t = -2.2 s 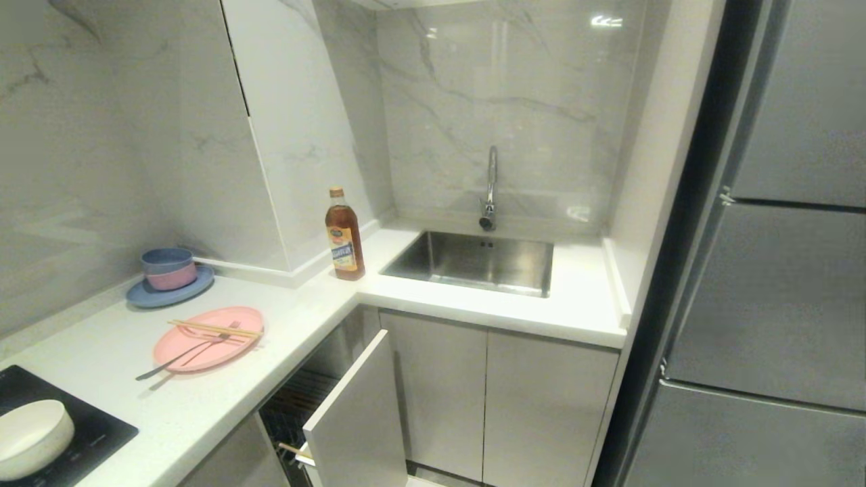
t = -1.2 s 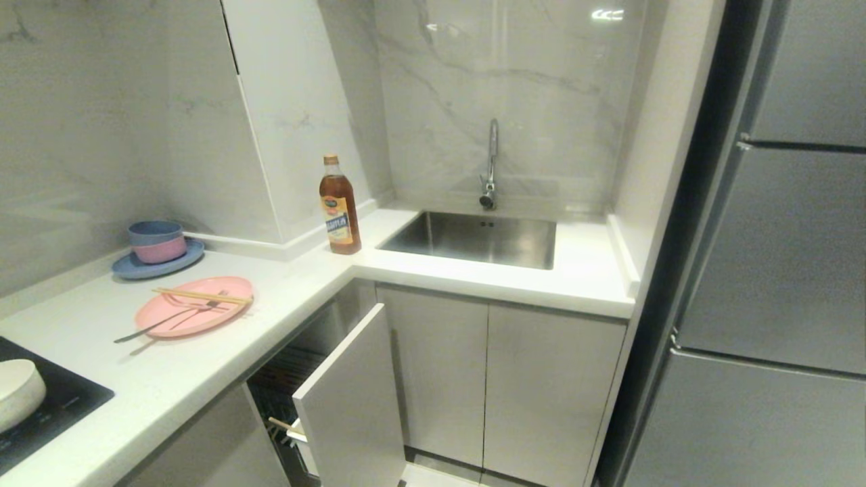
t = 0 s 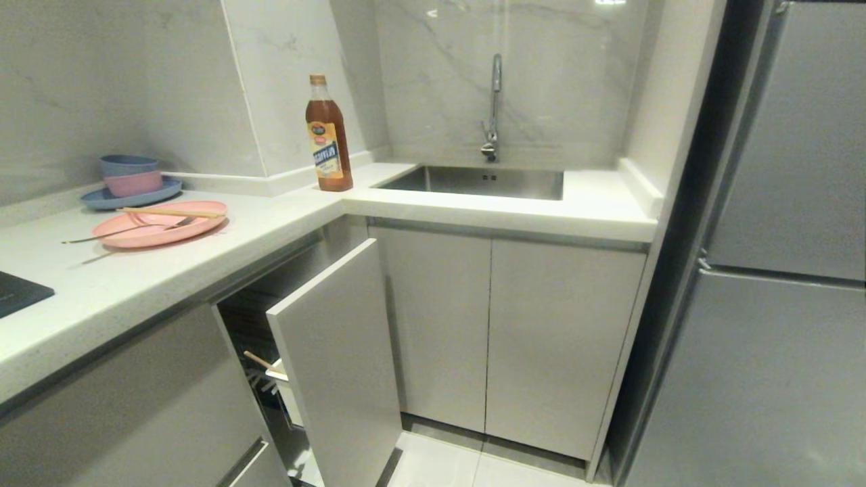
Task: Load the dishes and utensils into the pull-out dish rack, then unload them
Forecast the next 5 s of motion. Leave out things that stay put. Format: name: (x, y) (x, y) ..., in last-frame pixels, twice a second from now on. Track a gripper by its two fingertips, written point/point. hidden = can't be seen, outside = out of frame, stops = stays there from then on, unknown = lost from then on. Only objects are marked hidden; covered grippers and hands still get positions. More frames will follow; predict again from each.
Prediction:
pull-out dish rack: (322, 367) (318, 365) (318, 365) (318, 365) (318, 365) (318, 365) (318, 365) (322, 367) (326, 369) (331, 371) (341, 374)
robot's left gripper: outside outside outside outside outside (171, 187)/(172, 187) (252, 231)/(253, 231) (284, 265)/(285, 265) (303, 282)/(304, 282) (326, 286)/(327, 286) (359, 288)/(360, 288)

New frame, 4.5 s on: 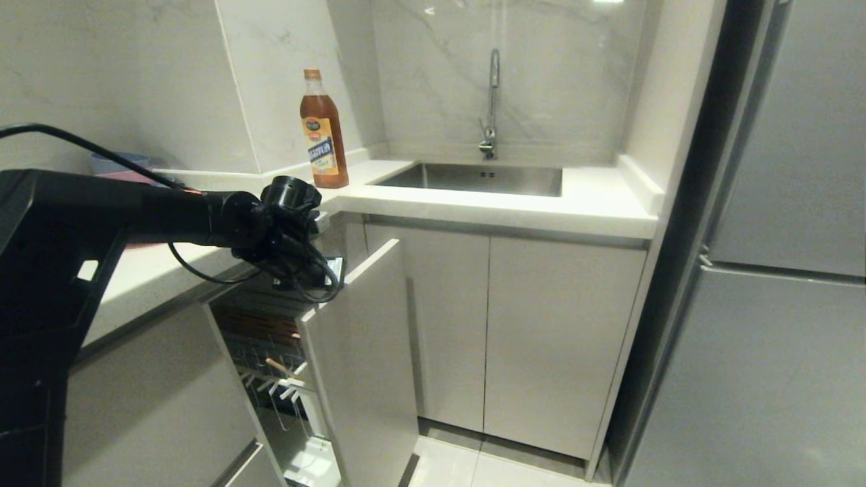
pull-out dish rack: (332, 371) (342, 374) (356, 378) (369, 382) (374, 383) stops
robot's left gripper: (328, 286)/(329, 286) (361, 289)/(362, 289) (394, 296)/(394, 296) (427, 303)/(428, 303) (447, 308)/(448, 308) (432, 302)/(433, 302) (377, 277)/(378, 277) (281, 220)/(282, 220) (43, 140)/(45, 140) outside outside

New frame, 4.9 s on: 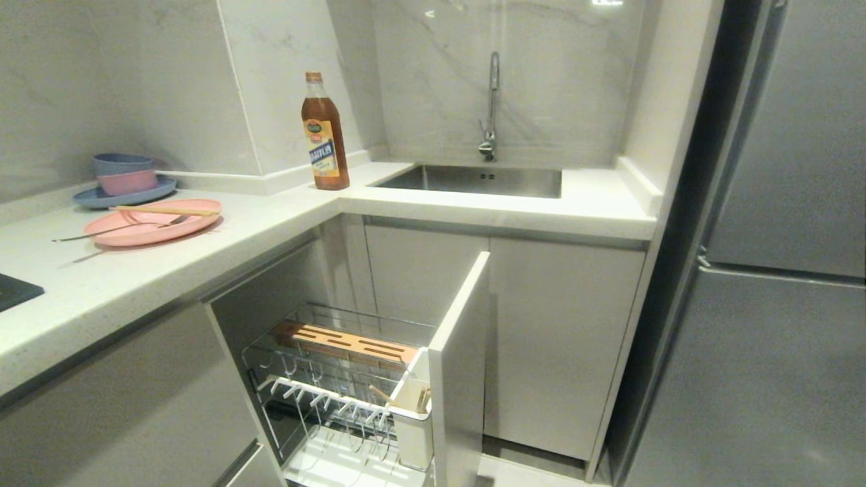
pull-out dish rack: (377, 384) (377, 384) (377, 384) (377, 384) (377, 384) (377, 384) (377, 384) (377, 384) (376, 382) (370, 373) (364, 359)
wooden chopsticks: (165, 210) (165, 210) (165, 210) (165, 210) (165, 210) (165, 210) (165, 210) (164, 209) (153, 203) (112, 182) (74, 166)
pink plate: (153, 222) (153, 222) (153, 222) (153, 222) (153, 222) (153, 222) (153, 222) (152, 221) (141, 215) (99, 196) (55, 174)

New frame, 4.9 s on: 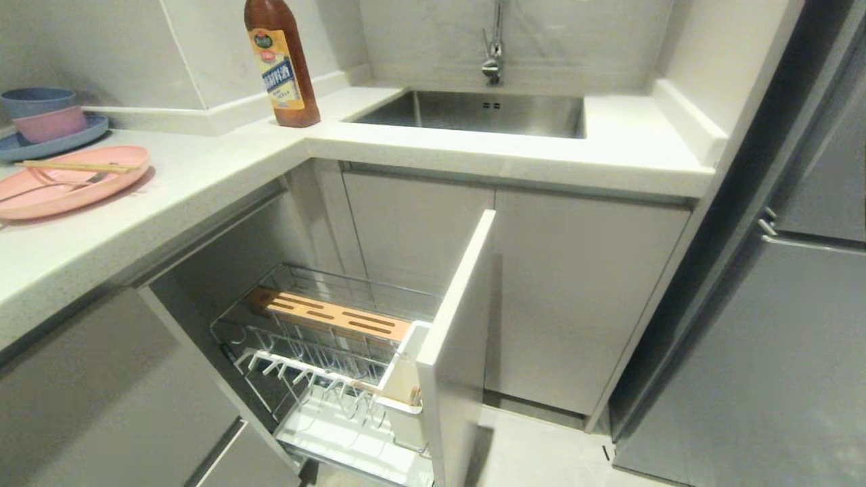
pull-out dish rack: (365, 363) (360, 351) (355, 339) (352, 331) stops
pink plate: (61, 181) (41, 152) (20, 123) (7, 104) stops

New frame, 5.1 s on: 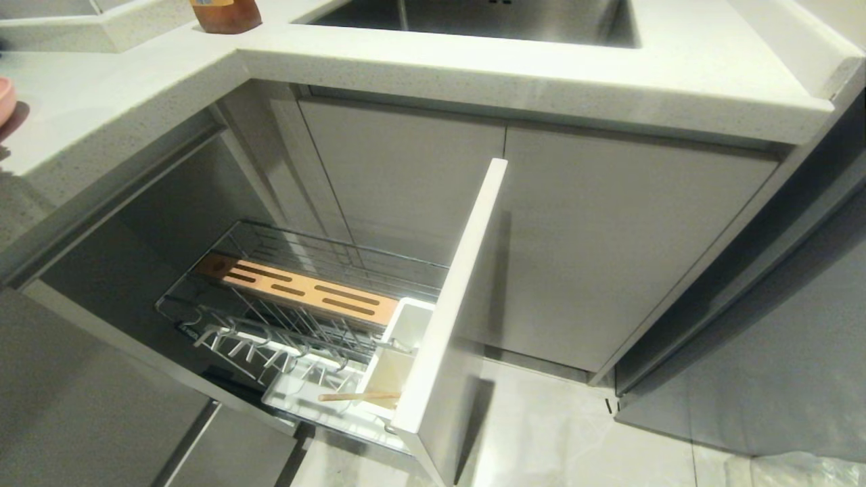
wooden chopsticks: hidden hidden hidden hidden (1, 103) hidden hidden hidden (54, 133) (104, 344) (150, 427)
robot's left gripper: outside outside outside outside outside outside outside outside outside outside (106, 480)/(118, 476)

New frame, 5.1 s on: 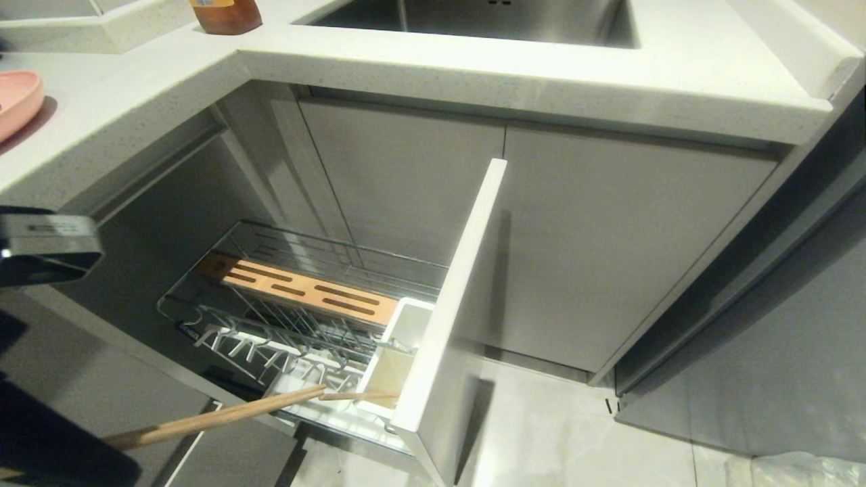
wooden chopsticks: (156, 433) (226, 412) (306, 380) (335, 375) (357, 372) (365, 374) (366, 380) (364, 390) (356, 390) stops
robot's left gripper: (130, 475)/(143, 471) (257, 438)/(271, 433) (322, 403)/(335, 399) (347, 392)/(359, 388) (366, 391)/(377, 387) (376, 393)/(387, 390) (366, 398)/(397, 388) (347, 398)/(410, 377) (307, 384)/(390, 355) (257, 353)/(322, 324) (113, 232)/(115, 231)

